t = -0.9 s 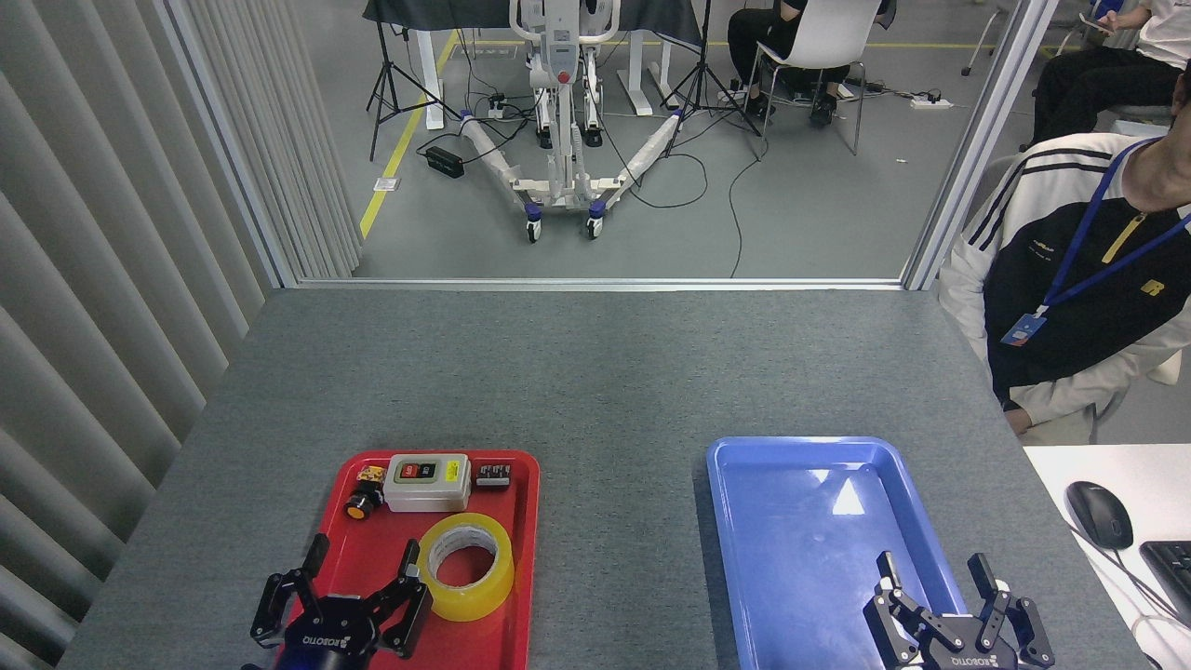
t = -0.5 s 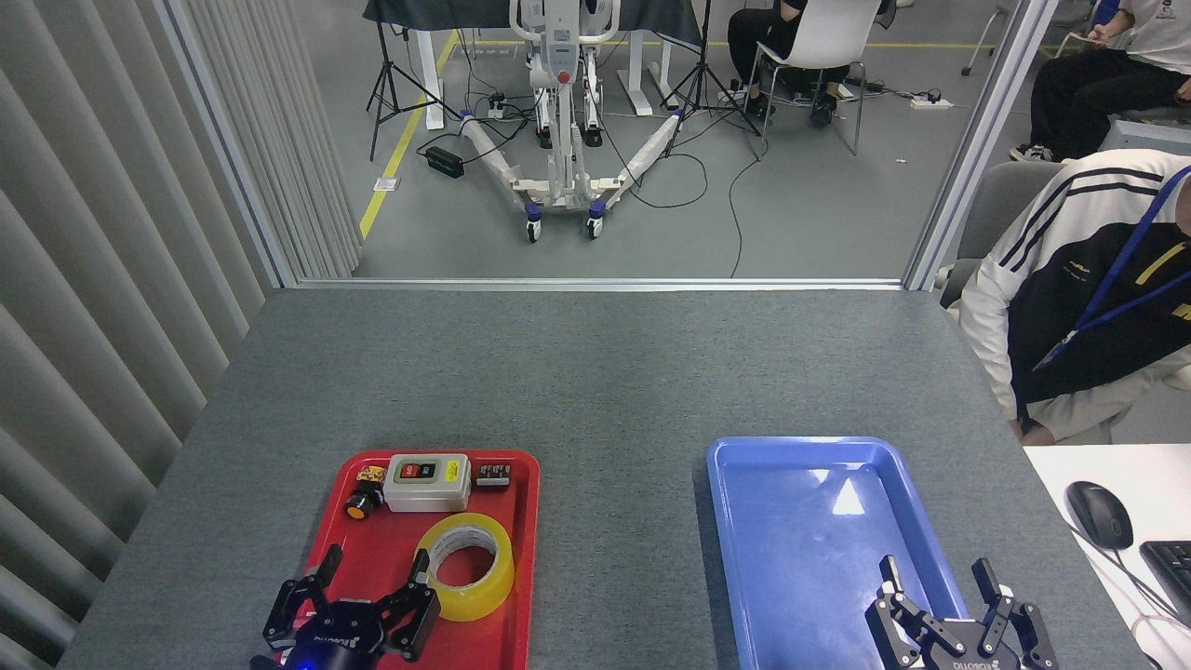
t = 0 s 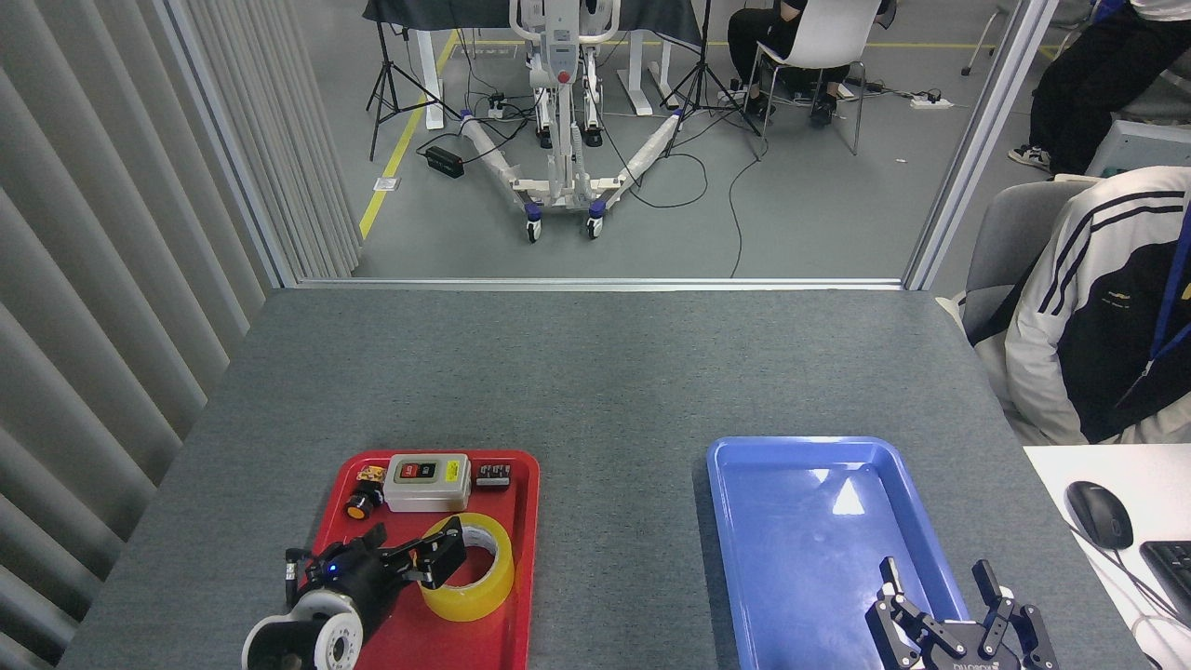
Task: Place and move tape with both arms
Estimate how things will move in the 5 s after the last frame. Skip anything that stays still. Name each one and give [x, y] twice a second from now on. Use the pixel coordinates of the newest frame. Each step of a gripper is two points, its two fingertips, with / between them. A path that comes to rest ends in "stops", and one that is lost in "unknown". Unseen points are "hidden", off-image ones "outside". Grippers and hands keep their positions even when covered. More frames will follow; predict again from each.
yellow tape roll: [465, 566] [465, 566] [465, 566] [492, 533] [605, 542] [693, 560] [720, 576] [718, 579] [748, 574] [839, 568] [896, 560]
robot's left gripper: [386, 530]/[455, 523] [386, 550]/[454, 544] [407, 549]/[440, 547] [453, 530]/[453, 530] [568, 484]/[568, 484] [690, 539]/[690, 539] [696, 545]/[696, 545] [693, 552]/[699, 558] [654, 513]/[681, 540] [509, 471]/[547, 485] [384, 474]/[458, 482]
robot's right gripper: [975, 559]/[888, 558] [973, 561]/[887, 560] [972, 564]/[886, 561] [975, 565]/[888, 561] [952, 568]/[869, 573] [840, 585]/[782, 637] [788, 587]/[733, 655] [721, 612]/[721, 613] [724, 614]/[724, 614] [824, 560]/[824, 560] [851, 569]/[847, 569]

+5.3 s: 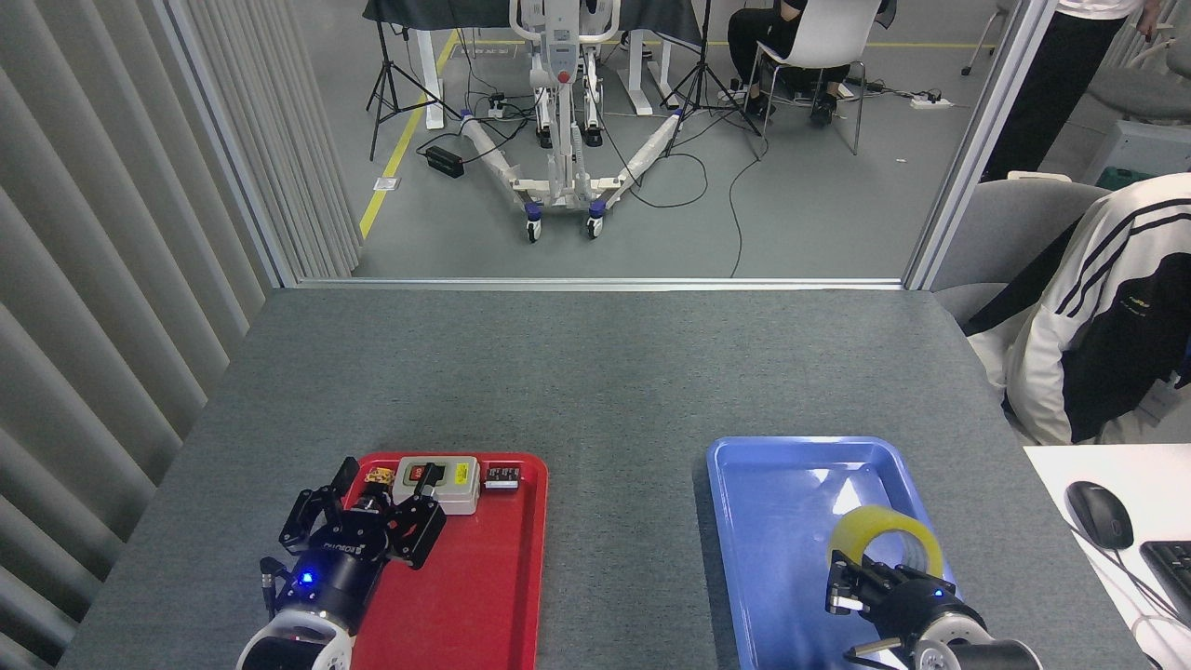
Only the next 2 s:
robot's right gripper: [888, 563]/[815, 564] [891, 558]/[817, 558] [955, 517]/[872, 516] [979, 526]/[891, 525] [964, 528]/[877, 528]

